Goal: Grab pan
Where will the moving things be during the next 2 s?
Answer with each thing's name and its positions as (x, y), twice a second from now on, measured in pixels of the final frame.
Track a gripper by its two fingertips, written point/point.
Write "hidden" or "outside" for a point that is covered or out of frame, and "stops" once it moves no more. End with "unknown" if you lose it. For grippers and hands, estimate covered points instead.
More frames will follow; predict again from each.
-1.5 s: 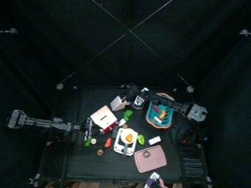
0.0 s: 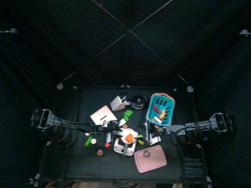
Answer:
left gripper: (123, 131)/(122, 136) (127, 127)/(127, 133) (131, 123)/(130, 130) (132, 123)/(132, 131) (133, 124)/(133, 131)

